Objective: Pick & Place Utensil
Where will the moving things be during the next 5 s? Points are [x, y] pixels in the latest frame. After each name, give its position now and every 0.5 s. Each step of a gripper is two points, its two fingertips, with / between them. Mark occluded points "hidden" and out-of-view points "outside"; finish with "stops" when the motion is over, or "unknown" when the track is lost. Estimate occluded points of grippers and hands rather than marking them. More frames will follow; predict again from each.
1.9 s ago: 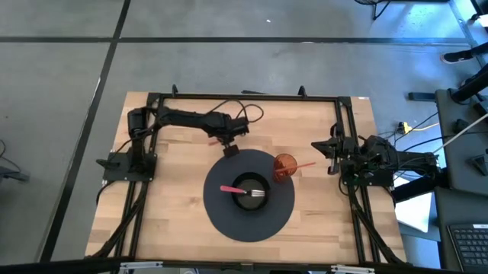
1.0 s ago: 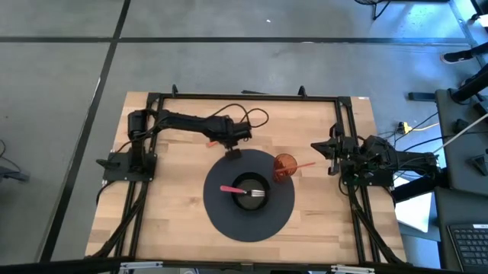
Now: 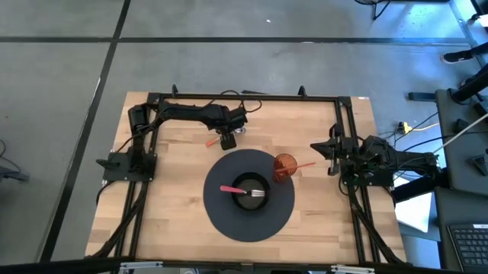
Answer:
spoon with orange handle: [226, 137] [226, 137] [226, 136] [228, 136] [226, 137] [216, 133] [196, 124] [206, 131] [204, 131] [206, 136] [212, 152]
robot's left gripper: [226, 126]/[229, 135] [226, 130]/[228, 138] [223, 134]/[223, 134] [227, 134]/[227, 135] [229, 147]/[229, 148] [218, 132]/[218, 132] [198, 126]/[198, 126] [210, 126]/[210, 126] [209, 129]/[209, 129] [210, 132]/[210, 133] [214, 151]/[214, 151]

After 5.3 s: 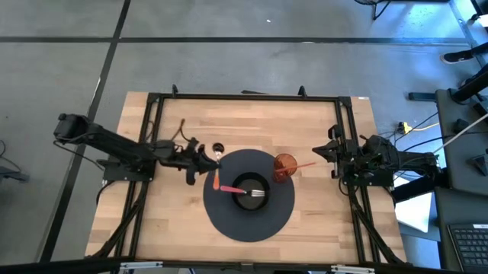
spoon with orange handle: [217, 166] [233, 188] [248, 211] [232, 214] [216, 217] [209, 218] [216, 217] [222, 216] [242, 219] [251, 220] [250, 218]
robot's left gripper: [221, 165]/[221, 165] [241, 179]/[241, 179] [252, 209]/[252, 209] [245, 234]/[245, 234] [221, 235]/[221, 235] [212, 218]/[212, 218] [214, 214]/[214, 215] [221, 210]/[221, 210] [247, 225]/[247, 225] [254, 223]/[254, 223] [251, 221]/[251, 221]

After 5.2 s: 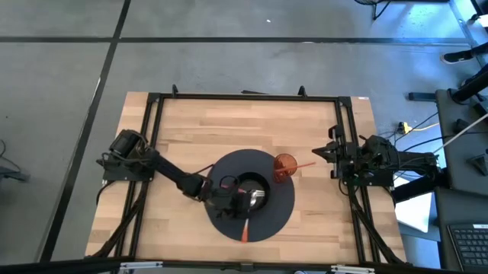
spoon with orange handle: [249, 217] [249, 214] [249, 214] [249, 201] stops
robot's left gripper: [252, 218]/[252, 218] [252, 215]/[252, 215] [252, 214]/[253, 214] [254, 213]/[256, 212] [260, 212]/[261, 211] [242, 188]/[242, 190] [233, 160]/[233, 161] [189, 97]/[189, 97] [167, 111]/[167, 111] [164, 109]/[164, 109] [177, 125]/[177, 125]
robot's right gripper: [312, 151]/[312, 151] [312, 151]/[312, 151] [312, 151]/[312, 150] [312, 150]/[312, 150] [313, 150]/[313, 150] [315, 149]/[315, 148] [312, 152]/[312, 151] [317, 155]/[317, 155] [324, 156]/[324, 156] [327, 149]/[327, 149] [333, 143]/[333, 143]

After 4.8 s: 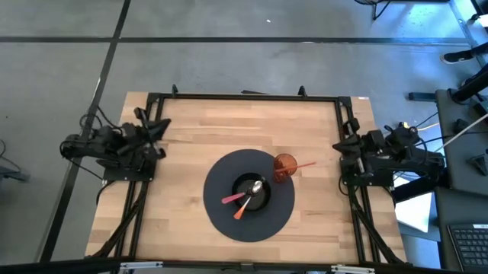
robot's left gripper: [169, 119]/[169, 119] [180, 129]/[181, 129] [191, 142]/[191, 142] [192, 147]/[192, 147] stops
robot's right gripper: [332, 146]/[332, 146] [325, 147]/[325, 147] [316, 152]/[316, 151] [309, 155]/[309, 155] [309, 157]/[309, 156] [309, 155]/[309, 154] stops

